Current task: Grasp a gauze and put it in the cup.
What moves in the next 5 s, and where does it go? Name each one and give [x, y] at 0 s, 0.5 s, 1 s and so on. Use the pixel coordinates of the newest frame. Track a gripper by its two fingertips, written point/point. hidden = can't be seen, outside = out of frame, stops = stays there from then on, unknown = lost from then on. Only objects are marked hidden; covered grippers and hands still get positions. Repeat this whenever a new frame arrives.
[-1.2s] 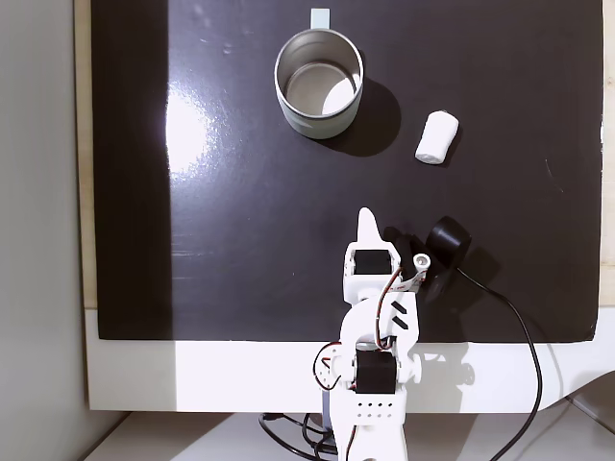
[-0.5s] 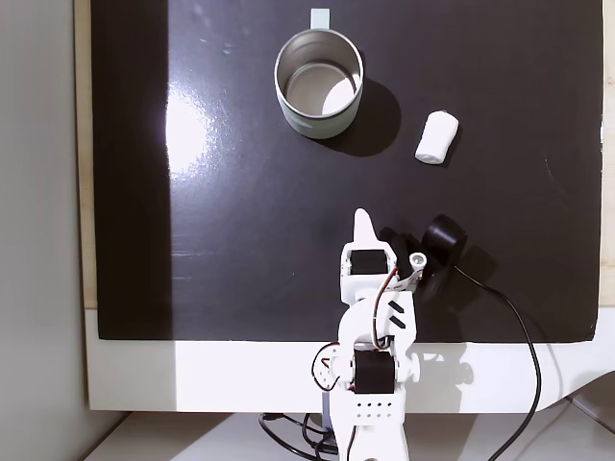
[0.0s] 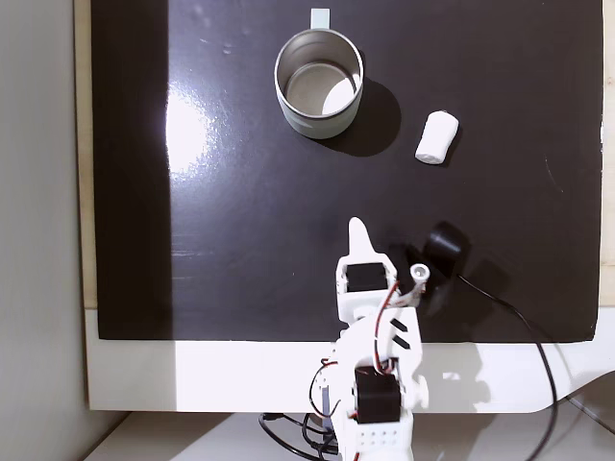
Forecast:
gripper: [361, 219]/[361, 219] [417, 213]/[417, 213] [464, 203]/[460, 193] [463, 178]/[430, 145] [459, 167]/[419, 135] [454, 157]/[418, 127] [448, 157]/[420, 132] [442, 158]/[436, 153] [451, 127]/[445, 122] [439, 91]/[432, 85] [342, 88]/[335, 81]

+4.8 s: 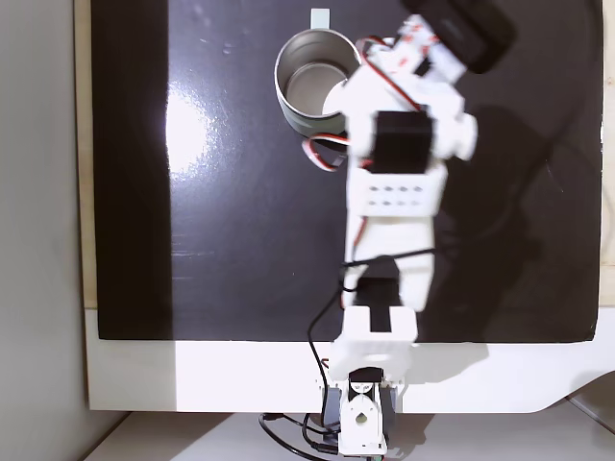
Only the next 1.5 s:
gripper: [380, 83]/[373, 77] [297, 94]/[290, 88] [310, 92]/[303, 86] [310, 88]/[257, 43]

